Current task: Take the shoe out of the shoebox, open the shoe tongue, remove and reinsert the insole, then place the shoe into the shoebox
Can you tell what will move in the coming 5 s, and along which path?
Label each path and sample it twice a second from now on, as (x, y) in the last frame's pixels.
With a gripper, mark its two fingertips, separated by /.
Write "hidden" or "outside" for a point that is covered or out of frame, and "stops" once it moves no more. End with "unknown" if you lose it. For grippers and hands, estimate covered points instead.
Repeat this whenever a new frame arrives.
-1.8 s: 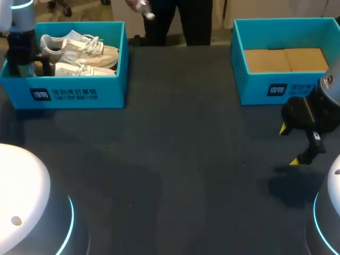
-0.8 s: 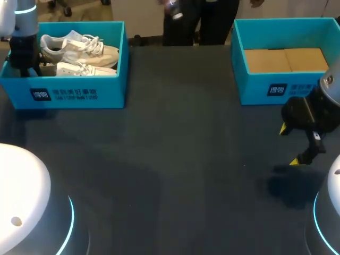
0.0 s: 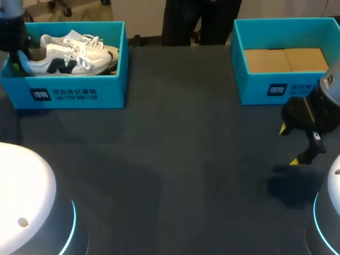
white sneaker with black logo: (65, 61) (56, 46) (55, 38) (54, 42) (74, 62) (97, 81) (116, 96) (152, 127) (169, 153) (180, 162) (186, 166)
robot's left gripper: (27, 70)/(21, 70) (15, 51)/(9, 51) (9, 38)/(3, 37) (5, 41)/outside (24, 55)/(18, 54) (45, 79)/(39, 78) (65, 95)/(59, 94) (94, 119)/(88, 118) (107, 137)/(101, 135) (126, 154)/(120, 152) (135, 165)/(129, 164)

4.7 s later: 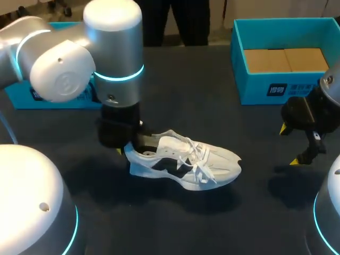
white sneaker with black logo: (182, 162) (188, 168) (193, 174) (197, 178) stops
robot's left gripper: (129, 153)/(123, 152) (140, 168)/(135, 167) (143, 171)/(137, 170) (149, 172)/(143, 171) (153, 173)/(144, 171) (165, 170)/(136, 167) (153, 163)/(123, 166) (133, 142)/(104, 154) (129, 138)/(103, 158) (127, 134)/(109, 157) (122, 147)/(111, 168)

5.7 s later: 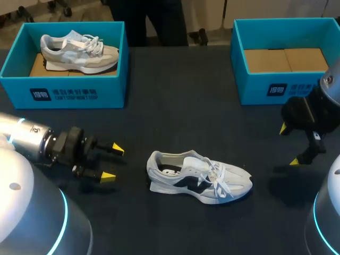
robot's left gripper: (122, 155)/(115, 177) (128, 157)/(121, 178) (136, 158)/(129, 178) (150, 158)/(146, 179) (155, 162)/(151, 184) (159, 163)/(155, 185) (163, 163)/(160, 186) (167, 162)/(164, 186) (171, 163)/(167, 186) (173, 164)/(171, 188) (174, 164)/(173, 186)

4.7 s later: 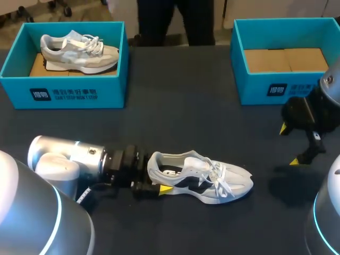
robot's right gripper: (293, 164)/(284, 136) (293, 164)/(284, 136) (293, 164)/(284, 136) (293, 164)/(284, 136) (265, 161)/(272, 137) (251, 155)/(269, 139) (221, 157)/(251, 147) (213, 157)/(244, 147) (194, 156)/(226, 148) (179, 157)/(210, 150) (176, 159)/(207, 153)

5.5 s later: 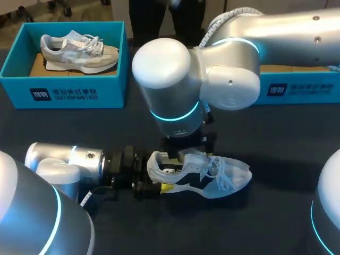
robot's right gripper: (180, 160)/(206, 155) (185, 164)/(199, 162) (193, 162)/(194, 161) (196, 154)/(202, 152) (182, 162)/(211, 158) (178, 163)/(207, 160) (184, 165)/(204, 164) (195, 161)/(203, 160) (207, 155)/(210, 154) (189, 162)/(216, 158) (185, 161)/(213, 161)

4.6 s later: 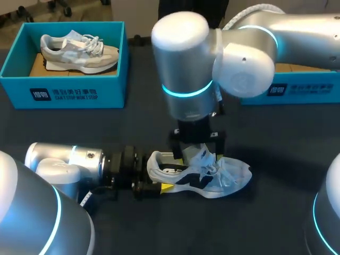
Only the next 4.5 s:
robot's right gripper: (185, 163)/(215, 159) (186, 160)/(212, 159) (195, 161)/(211, 162) (210, 162)/(210, 162) (231, 164)/(232, 164) (238, 169)/(240, 169) (236, 173)/(249, 171) (238, 159)/(259, 152) (227, 139)/(235, 132) (200, 141)/(200, 141)

